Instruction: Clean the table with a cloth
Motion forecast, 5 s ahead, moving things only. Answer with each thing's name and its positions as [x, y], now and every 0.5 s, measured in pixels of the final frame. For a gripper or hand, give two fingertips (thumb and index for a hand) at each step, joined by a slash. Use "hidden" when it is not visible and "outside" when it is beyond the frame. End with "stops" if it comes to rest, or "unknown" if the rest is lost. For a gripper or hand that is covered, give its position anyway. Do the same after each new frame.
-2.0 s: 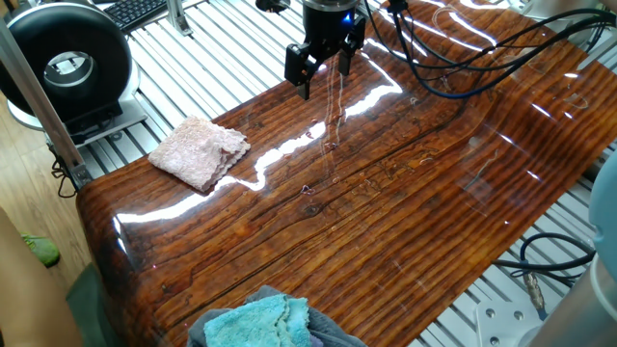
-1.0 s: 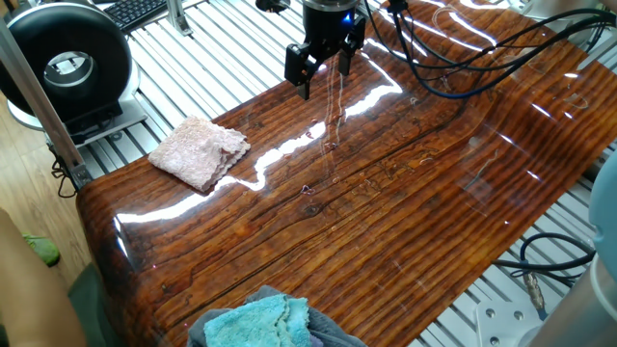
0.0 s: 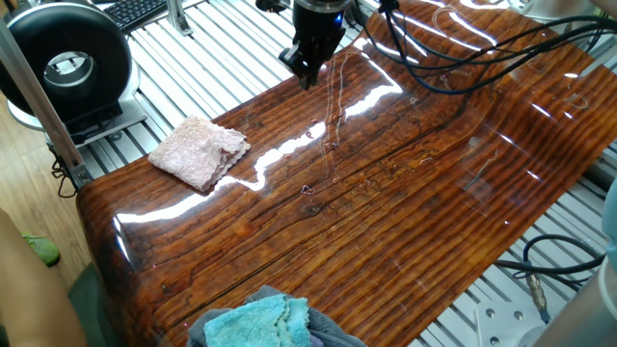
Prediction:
pink cloth: [199, 152] [199, 152] [199, 152] [199, 152] [199, 152] [189, 157] [267, 190] [493, 148] stops
clear bottle with black cap: hidden hidden hidden hidden hidden hidden [2, 214] [6, 213] [12, 211] [47, 201] [94, 182]
human hand on the right: outside outside outside outside [128, 160]/[150, 149] [148, 141]/[162, 129] [276, 173]/[299, 159] [246, 210]/[270, 195] [31, 234]/[53, 200] [28, 221]/[65, 187] [75, 199]/[113, 171]
human hand on the left: outside outside outside outside outside outside outside [12, 224]/[6, 193] [24, 234]/[19, 202] [43, 228]/[32, 196] [87, 209]/[74, 180]
gripper: [303, 83]/[304, 83] [300, 82]/[301, 82] [279, 91]/[292, 83] [262, 101]/[273, 94] [260, 107]/[271, 100] [257, 108]/[271, 98] [251, 110]/[272, 96] [231, 114]/[252, 99] [226, 110]/[243, 96] [229, 113]/[246, 95] [233, 114]/[245, 103]

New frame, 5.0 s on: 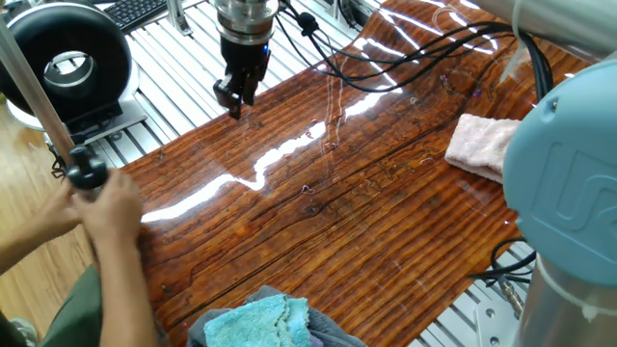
clear bottle with black cap: [94, 182] [138, 165] [136, 154] [122, 142] [113, 131] stops
human hand on the right: [75, 199]/[113, 171] [120, 174]/[157, 153] [119, 165]/[156, 146] [102, 152]/[139, 134] [94, 142]/[130, 122] [103, 158]/[139, 137] [131, 202]/[153, 182] [148, 250]/[159, 232] stops
human hand on the left: [87, 209]/[74, 180] [52, 276]/[58, 255] [35, 336]/[37, 326] outside outside outside outside outside outside outside outside
gripper: [231, 115]/[244, 102] [271, 106]/[283, 92] [340, 95]/[348, 79] [361, 92]/[368, 78] [392, 87]/[399, 73] [442, 86]/[446, 72] [463, 90]/[466, 76] [478, 92]/[482, 76] [480, 101]/[485, 87] [494, 110]/[499, 95] [486, 127]/[492, 110]

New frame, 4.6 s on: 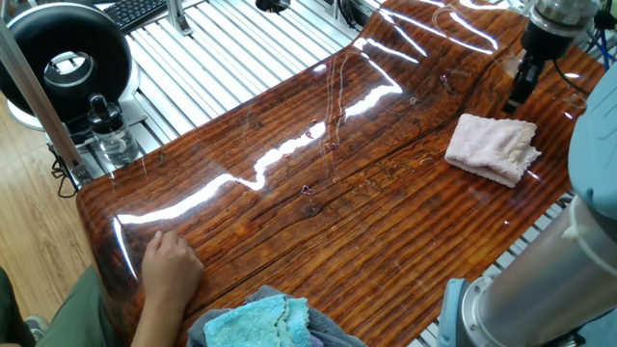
pink cloth: [493, 148] [493, 148] [493, 148] [491, 148] [488, 148] [483, 148] [466, 145] [447, 143] [432, 143] stops
gripper: [496, 112]/[501, 97] [483, 131]/[490, 113] [480, 146]/[486, 122] [476, 154]/[480, 129] [467, 161]/[470, 136] [459, 157]/[460, 145] [453, 146]/[453, 145] [423, 145]/[423, 144] [406, 143]/[406, 143] [410, 146]/[410, 145] [412, 148]/[412, 148]

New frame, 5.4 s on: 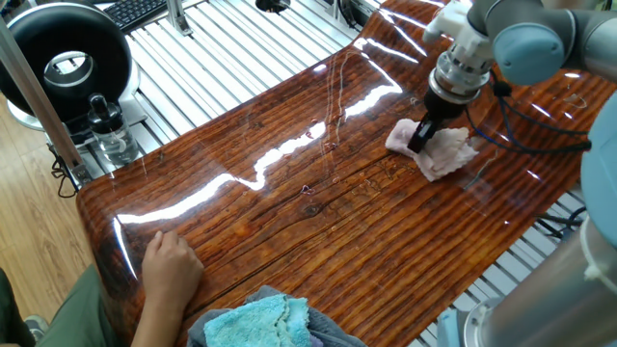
pink cloth: [432, 148] [419, 155] [415, 154] [411, 160] [389, 170] [361, 180] [336, 189] [334, 184] [341, 180] [353, 174] [366, 170]
gripper: [410, 148]/[410, 148] [399, 152]/[399, 152] [394, 152]/[394, 151] [392, 160]/[392, 160] [371, 170]/[371, 170] [342, 181]/[342, 181] [316, 188]/[316, 188] [315, 184]/[315, 184] [324, 182]/[325, 182] [334, 177]/[334, 177] [351, 170]/[351, 170]

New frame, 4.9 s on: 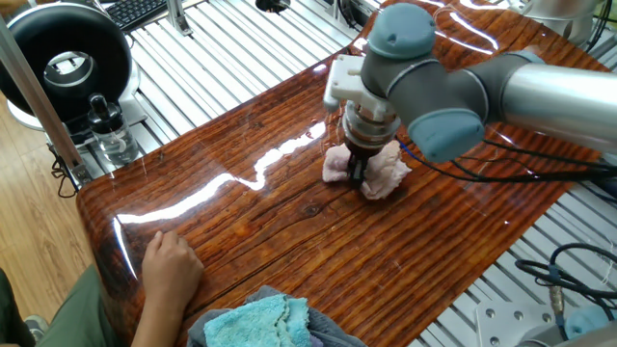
pink cloth: [366, 169] [364, 174] [362, 192] [366, 193] [365, 179] [351, 158] [339, 157] [338, 153] [329, 146] [319, 144] [321, 133]
gripper: [348, 172]/[348, 171] [347, 177]/[347, 176] [341, 193]/[341, 193] [347, 199]/[348, 199] [348, 186]/[348, 186] [335, 162]/[335, 161] [319, 167]/[319, 167] [321, 160]/[321, 159] [306, 153]/[306, 152] [296, 154]/[296, 153] [304, 145]/[304, 145]

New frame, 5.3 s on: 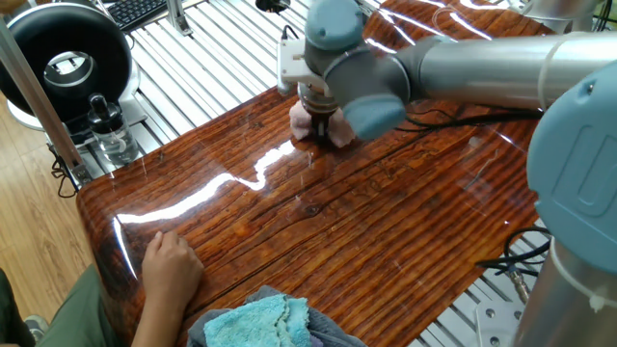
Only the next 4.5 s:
pink cloth: [326, 121] [330, 109] [325, 121] [319, 148] [314, 158] [315, 157] [324, 145] [334, 122] [344, 104] [347, 102]
gripper: [313, 126]/[313, 126] [317, 107]/[317, 106] [307, 136]/[307, 136] [299, 166]/[299, 165] [291, 175]/[291, 175] [293, 171]/[293, 170] [303, 155]/[303, 155] [313, 131]/[313, 131] [332, 110]/[332, 109] [326, 119]/[327, 119]

